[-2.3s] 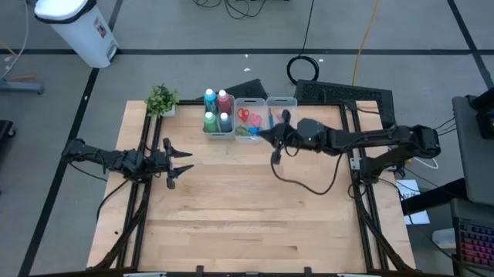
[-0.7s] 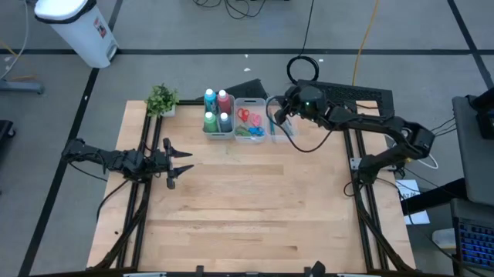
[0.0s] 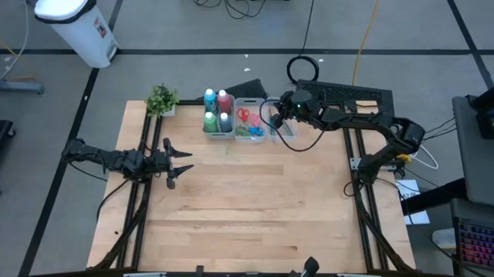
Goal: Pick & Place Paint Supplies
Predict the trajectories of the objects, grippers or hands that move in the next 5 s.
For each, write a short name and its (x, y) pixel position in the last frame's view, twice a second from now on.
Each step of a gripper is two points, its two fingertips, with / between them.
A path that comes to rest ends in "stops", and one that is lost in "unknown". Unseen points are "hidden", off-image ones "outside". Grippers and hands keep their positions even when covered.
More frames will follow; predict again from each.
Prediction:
robot's right gripper: (274, 102)/(274, 102) (277, 106)/(277, 106) (278, 106)/(278, 106) (278, 106)/(278, 106) (278, 106)/(279, 105) (276, 107)/(280, 104) (275, 115)/(279, 111) (287, 124)/(289, 120) (308, 125)/(311, 120) (309, 135)/(312, 130) (312, 132)/(315, 127)

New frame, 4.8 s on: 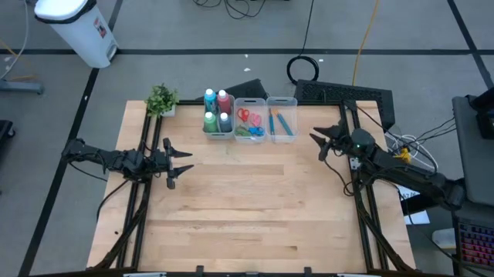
robot's right gripper: (311, 132)/(314, 127) (312, 136)/(315, 130) (314, 174)/(312, 166) (307, 161)/(308, 154) stops

